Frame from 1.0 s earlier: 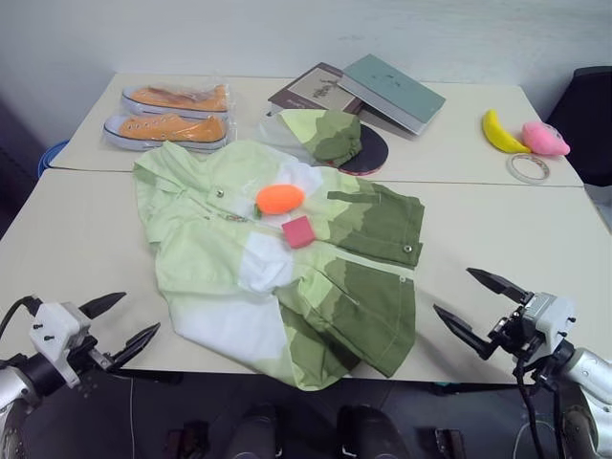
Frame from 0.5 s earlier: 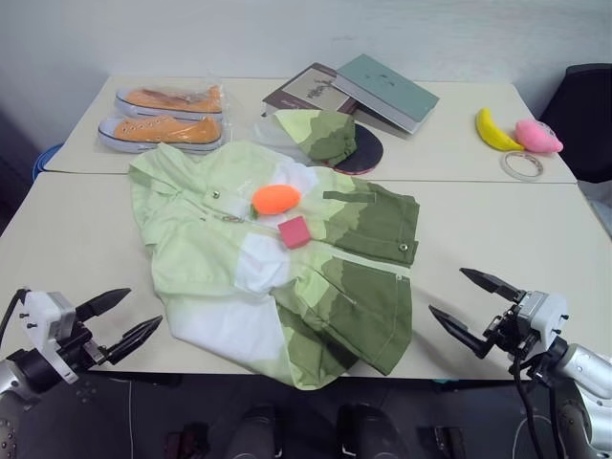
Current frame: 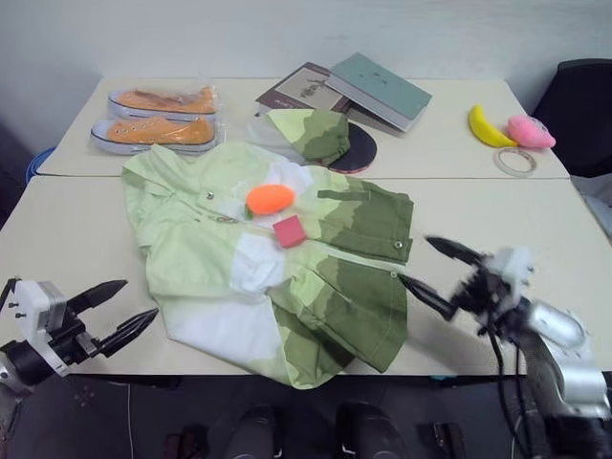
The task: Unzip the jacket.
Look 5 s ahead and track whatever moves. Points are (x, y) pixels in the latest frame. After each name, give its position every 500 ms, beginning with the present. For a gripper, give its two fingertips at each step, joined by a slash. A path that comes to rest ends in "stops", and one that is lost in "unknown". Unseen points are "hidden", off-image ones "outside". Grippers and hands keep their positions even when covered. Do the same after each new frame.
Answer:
green and white jacket: (274, 250) (270, 252) (264, 250) (264, 249) (265, 249) (266, 248) (275, 248) (283, 252) (293, 269) (300, 271) (292, 271)
red cube: (289, 231) (285, 232) (290, 219) (325, 218) (395, 227) (465, 235) hidden (514, 247) (506, 243) (502, 240) (495, 237)
orange plush carrot: (269, 199) (265, 200) (259, 199) (260, 198) (261, 197) (262, 197) (271, 197) (280, 199) (288, 221) (293, 239) (284, 241)
left gripper: (128, 281)/(159, 309) (173, 262)/(200, 297) (176, 260)/(205, 294) (171, 256)/(201, 290) (150, 251)/(180, 285) (128, 245)/(159, 280) (135, 245)/(159, 276) (178, 262)/(187, 277) (212, 317)/(214, 326) (214, 332)/(214, 353) (211, 270)/(226, 307)
right gripper: (425, 237)/(397, 274) (291, 217)/(272, 250) (292, 210)/(278, 234) (323, 206)/(307, 229) (381, 199)/(363, 231) (439, 193)/(419, 233) (410, 206)/(395, 255) (388, 222)/(371, 271) (386, 234)/(368, 281) (365, 226)/(356, 273) (294, 210)/(295, 250)

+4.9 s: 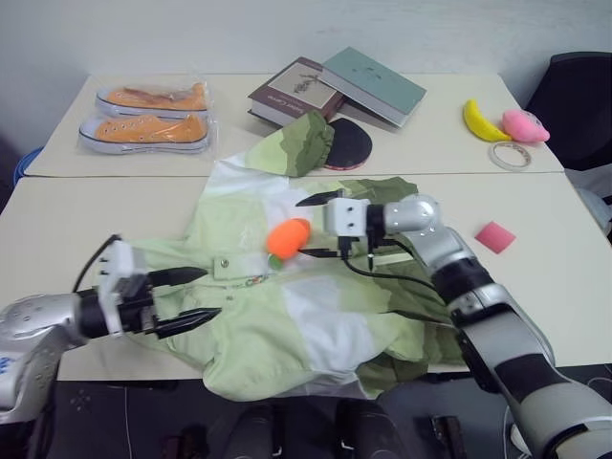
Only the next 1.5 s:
orange plush carrot: (287, 240) (274, 244) (399, 225) (513, 209)
left gripper: (208, 272)/(222, 309) (227, 265)/(243, 299) (230, 264)/(250, 296) (230, 265)/(251, 296)
right gripper: (295, 205)/(297, 251) (288, 229)/(288, 246) (415, 219)/(414, 228) (531, 208)/(528, 216)

